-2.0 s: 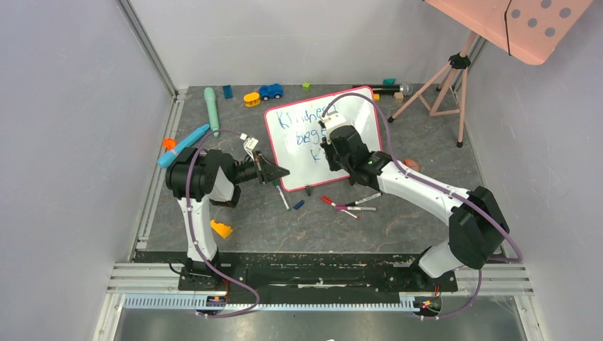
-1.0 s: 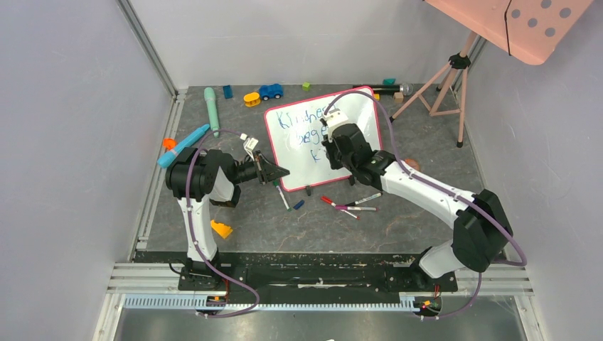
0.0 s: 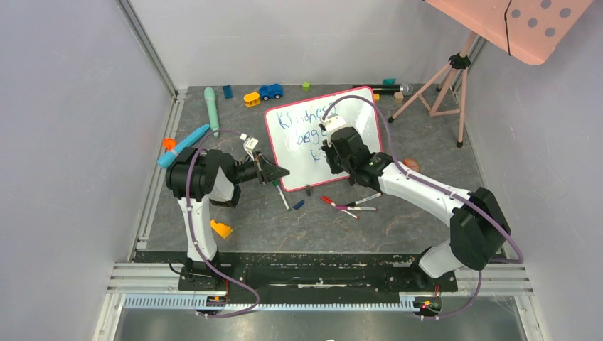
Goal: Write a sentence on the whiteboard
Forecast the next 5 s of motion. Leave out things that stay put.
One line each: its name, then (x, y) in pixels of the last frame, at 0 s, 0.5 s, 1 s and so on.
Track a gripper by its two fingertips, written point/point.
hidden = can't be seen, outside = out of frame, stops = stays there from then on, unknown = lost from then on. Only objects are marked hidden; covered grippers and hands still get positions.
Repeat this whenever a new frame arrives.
whiteboard marker with blue ink: (333, 158) (333, 160) (334, 163) (340, 159) (346, 162) (355, 169) (360, 176) (359, 175) (356, 173) (346, 167) (336, 160)
robot's right gripper: (330, 159)/(330, 158) (330, 160)/(330, 159) (331, 164)/(332, 164) (334, 149)/(334, 149) (337, 160)/(338, 160) (356, 169)/(357, 169) (354, 173)/(355, 173) (355, 173)/(355, 173) (352, 171)/(353, 171) (340, 169)/(340, 168) (332, 159)/(333, 159)

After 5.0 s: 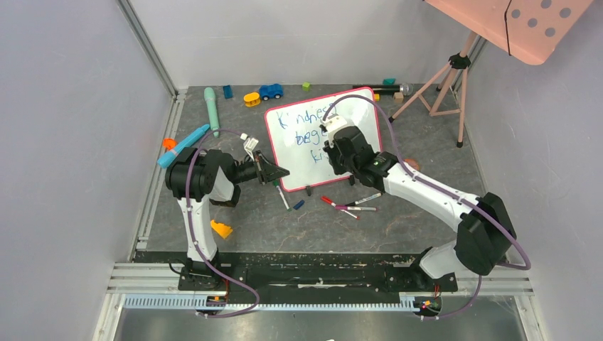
robot's right gripper: (332, 159)/(333, 159) (333, 159)/(333, 159) (333, 159)/(334, 159) (336, 166)/(337, 165) (333, 160)/(333, 159) (334, 158)/(335, 157) (337, 159)/(338, 159) (339, 164)/(340, 164) (338, 150)/(338, 150) (341, 150)/(341, 150) (342, 154)/(342, 154)

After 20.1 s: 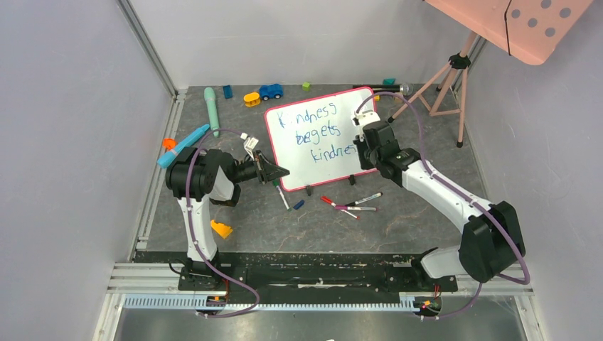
whiteboard marker with blue ink: (364, 156) (369, 154) (373, 151) (372, 149) (371, 148) (371, 151) (372, 153) (373, 154) (374, 156) (380, 156) (383, 154)
robot's right gripper: (363, 157)/(363, 157) (359, 158)/(360, 158) (368, 151)/(369, 151) (368, 149)/(368, 149) (367, 148)/(367, 148) (365, 151)/(366, 151) (370, 154)/(370, 154) (368, 157)/(368, 156) (368, 158)/(368, 158) (374, 158)/(374, 158) (378, 152)/(379, 152)

